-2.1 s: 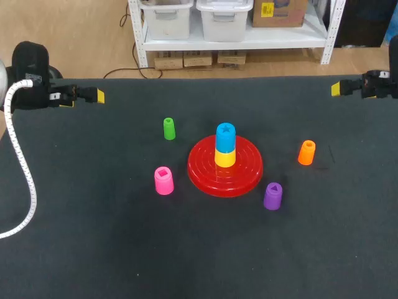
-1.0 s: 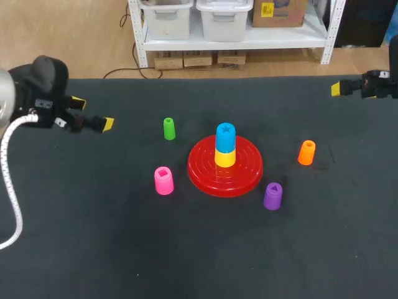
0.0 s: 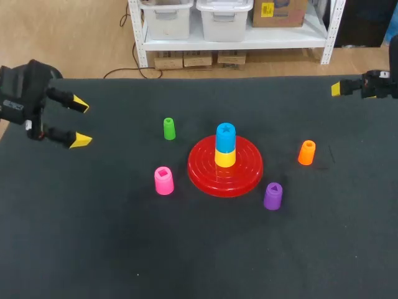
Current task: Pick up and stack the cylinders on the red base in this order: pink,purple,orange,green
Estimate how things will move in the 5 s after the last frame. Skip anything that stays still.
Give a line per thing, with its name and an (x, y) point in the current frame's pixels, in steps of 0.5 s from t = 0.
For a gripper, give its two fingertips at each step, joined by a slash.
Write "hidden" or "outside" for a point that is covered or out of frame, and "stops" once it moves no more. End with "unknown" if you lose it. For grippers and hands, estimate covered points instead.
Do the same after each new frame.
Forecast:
robot's left gripper: (87, 110)/(89, 140) (81, 120)/(81, 154) (78, 118)/(75, 153) (81, 115)/(79, 147) stops
robot's right gripper: (335, 92)/(363, 94) (335, 92)/(362, 94) (335, 92)/(362, 94) (335, 92)/(362, 94) (327, 79)/(355, 74) (264, 85)/(289, 63) (254, 91)/(271, 61) (196, 129)/(197, 93) (169, 146)/(167, 114) (168, 163)/(163, 131) (170, 184)/(164, 154)

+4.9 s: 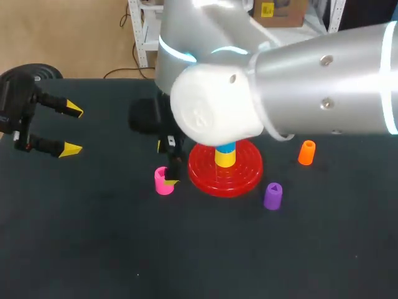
pink cylinder: (164, 181) (164, 181) (164, 181) (164, 181) (164, 181) (164, 181) (163, 177) (171, 166) (194, 143) (217, 120) (225, 113)
robot's right gripper: (169, 182)/(164, 152) (169, 189)/(160, 159) (168, 190)/(158, 161) (169, 192)/(159, 163) (168, 196)/(158, 168) (169, 196)/(159, 168) (168, 186)/(163, 175) (162, 160)/(158, 147) (204, 108)/(203, 94) (223, 113)/(224, 100) (225, 122)/(226, 111)

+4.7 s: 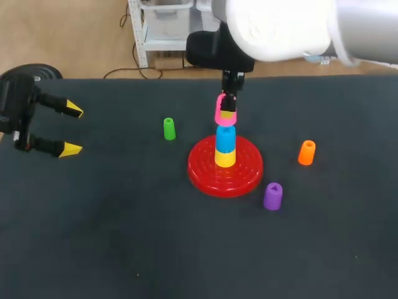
pink cylinder: (226, 110) (224, 115) (222, 120) stops
robot's right gripper: (226, 116)/(227, 104) (224, 127)/(225, 116) (225, 128)/(225, 117) (222, 129)/(224, 117) (226, 130)/(227, 119) (226, 130)/(227, 119) (228, 127)/(229, 116) (225, 130)/(226, 119) (222, 129)/(223, 118) (219, 124)/(222, 95) (237, 145)/(243, 113)

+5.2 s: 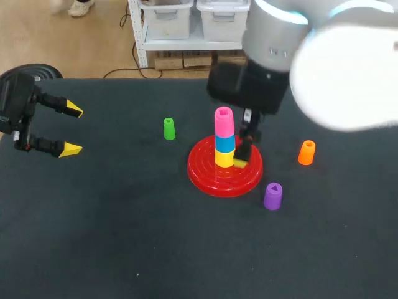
purple cylinder: (273, 196) (273, 196) (273, 196) (273, 196) (273, 196) (273, 196) (273, 196) (273, 197) (270, 196) (262, 174) (255, 139)
robot's right gripper: (239, 163)/(245, 131) (254, 197)/(264, 165) (270, 208)/(282, 178) (269, 212)/(283, 183) (270, 216)/(286, 188) (268, 215)/(283, 187) (268, 214)/(283, 186) (272, 205)/(278, 193) (272, 204)/(278, 194) (267, 190)/(272, 179) (258, 141)/(262, 129)

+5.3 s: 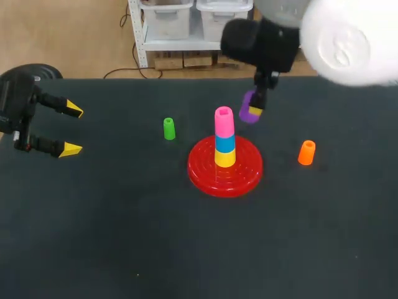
purple cylinder: (251, 107) (237, 101) (229, 101) (224, 105) stops
robot's right gripper: (255, 111)/(258, 99) (238, 99)/(240, 88) (232, 105)/(233, 95) (227, 108)/(229, 99) (229, 105)/(231, 96) stops

